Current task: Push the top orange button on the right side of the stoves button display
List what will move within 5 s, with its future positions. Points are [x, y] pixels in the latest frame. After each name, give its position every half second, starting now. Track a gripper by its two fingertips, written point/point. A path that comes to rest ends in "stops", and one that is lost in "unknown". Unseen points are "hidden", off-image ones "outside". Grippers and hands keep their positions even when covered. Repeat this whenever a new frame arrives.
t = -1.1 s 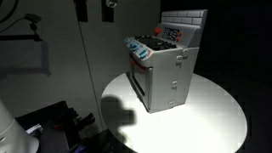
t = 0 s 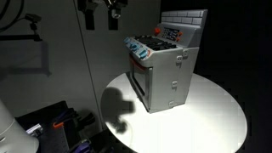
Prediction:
black robot gripper: [90, 30]/[113, 30] [102, 32]/[122, 33] [115, 35]/[131, 36] [126, 37]/[139, 38] [133, 35]/[145, 37] [140, 33]/[151, 35] [149, 32]/[159, 35] [161, 33]/[169, 35] [169, 33]/[176, 35] [173, 34]/[180, 36] [176, 35]/[181, 37]

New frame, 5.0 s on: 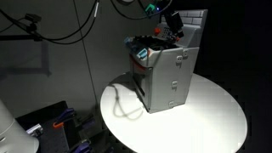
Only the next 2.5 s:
black robot gripper: [176, 35]/[181, 37] [178, 35]/[184, 37] [179, 35]/[186, 37] [179, 35]/[186, 37] [174, 35]/[180, 37] [163, 27]/[171, 30]

